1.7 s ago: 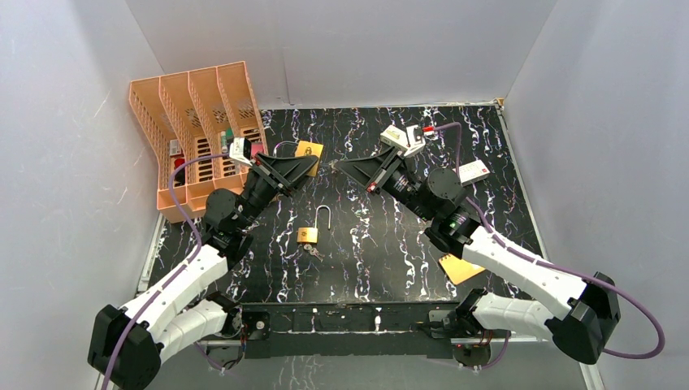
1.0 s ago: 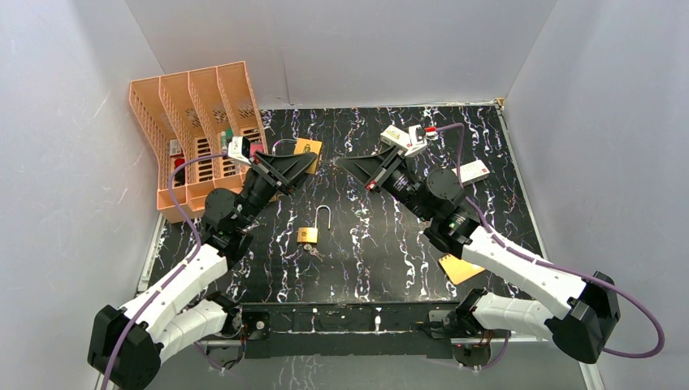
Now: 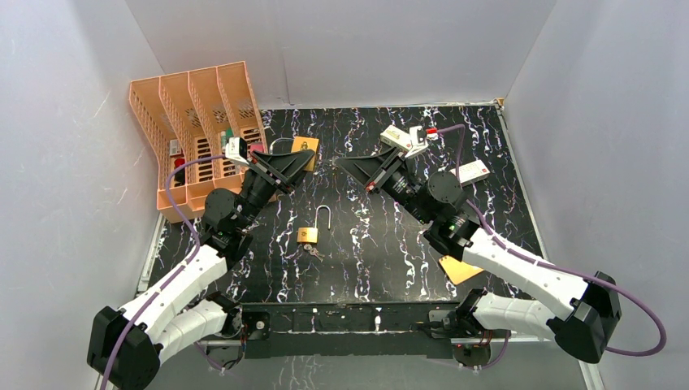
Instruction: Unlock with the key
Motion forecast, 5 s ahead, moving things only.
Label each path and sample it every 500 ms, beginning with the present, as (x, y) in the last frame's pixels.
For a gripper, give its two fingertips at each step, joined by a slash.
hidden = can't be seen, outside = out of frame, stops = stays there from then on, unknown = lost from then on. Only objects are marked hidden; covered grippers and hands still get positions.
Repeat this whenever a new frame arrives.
large brass padlock: (297, 153) (297, 153) (297, 152) (295, 151) (294, 150) (302, 156) (323, 159) stops
small silver key: (335, 162) (333, 160) (330, 158) (327, 157) (327, 158) (346, 165) (359, 185) (358, 182) (355, 175) (352, 171) (350, 171)
robot's left gripper: (315, 152)/(313, 150) (315, 152)/(313, 150) (315, 152)/(313, 150) (313, 150)/(312, 148) (312, 148)/(311, 146) (321, 158)/(319, 156) (342, 165)/(341, 163) (341, 162)/(339, 160) stops
robot's right gripper: (337, 159)/(337, 159) (336, 159)/(336, 159) (334, 154)/(334, 154) (332, 155)/(332, 155) (330, 157)/(330, 157) (353, 165)/(353, 165) (365, 182)/(365, 182) (361, 176)/(361, 176) (362, 172)/(362, 172) (357, 172)/(357, 172) (356, 171)/(356, 171)

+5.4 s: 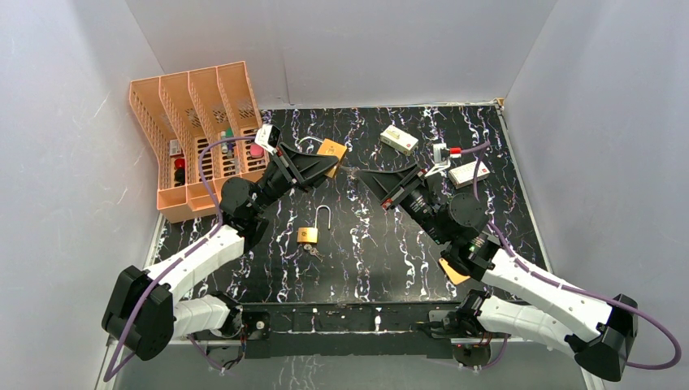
large brass padlock: (323, 155) (323, 156) (323, 156) (325, 155) (329, 151) (335, 150) (334, 168) (324, 160) (316, 152) (311, 149) (306, 150)
small silver key: (350, 171) (353, 169) (352, 170) (351, 168) (349, 166) (343, 175) (328, 196) hidden hidden hidden hidden
robot's left gripper: (340, 160)/(338, 158) (340, 161)/(338, 159) (340, 161)/(338, 159) (343, 161)/(341, 159) (349, 157)/(348, 155) (348, 169)/(348, 171) (341, 177)/(340, 179) (334, 167)/(333, 168) (332, 164)/(331, 165) (326, 161)/(325, 162) (321, 151)/(318, 155)
robot's right gripper: (357, 170)/(357, 170) (358, 169)/(358, 169) (356, 169)/(356, 169) (352, 167)/(352, 167) (350, 163)/(350, 163) (331, 187)/(331, 187) (329, 196)/(329, 196) (326, 192)/(327, 189) (323, 180)/(324, 179) (316, 179)/(316, 179) (313, 171)/(313, 171)

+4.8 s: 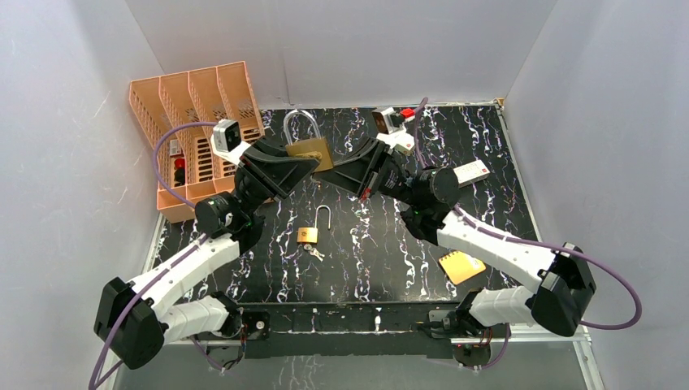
large brass padlock: (307, 147) (305, 156) (302, 166) (302, 176) (325, 192) (329, 194) (330, 194) (333, 210) (329, 229) (326, 230) (330, 223)
robot's left gripper: (321, 152)/(318, 156) (312, 149)/(306, 155) (310, 165)/(306, 170) (324, 184)/(324, 189) (333, 204)/(335, 207) (332, 205)/(334, 209) (328, 199)/(331, 203) (333, 222)/(334, 227) (330, 241)/(328, 247) (329, 236)/(328, 243) (335, 231)/(334, 237)
robot's right gripper: (312, 172)/(312, 172) (299, 174)/(299, 174) (324, 214)/(317, 189) (326, 183)/(342, 152) (308, 175)/(331, 154) (328, 166)/(328, 166) (326, 174)/(355, 163) (340, 160)/(345, 154) (322, 172)/(324, 169) (330, 202)/(330, 201) (357, 204)/(366, 186)

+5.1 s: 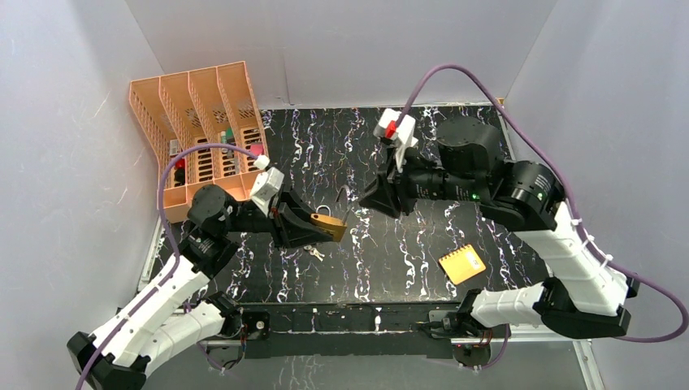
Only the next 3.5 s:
large brass padlock: (332, 221) (325, 234) (316, 237) (312, 234) (321, 220) (335, 214) (352, 217) (362, 227)
robot's left gripper: (334, 229)/(333, 235) (329, 245)/(326, 251) (307, 254)/(301, 262) (316, 247)/(310, 255) (322, 230)/(318, 237) (336, 206)/(336, 211) (354, 225)/(357, 225) (359, 235)/(363, 235)
robot's right gripper: (357, 202)/(363, 190) (359, 225)/(358, 182) (330, 222)/(316, 175) (341, 238)/(324, 203) (349, 225)/(346, 218) (371, 221)/(374, 173) (377, 195)/(405, 175) (376, 204)/(405, 190)

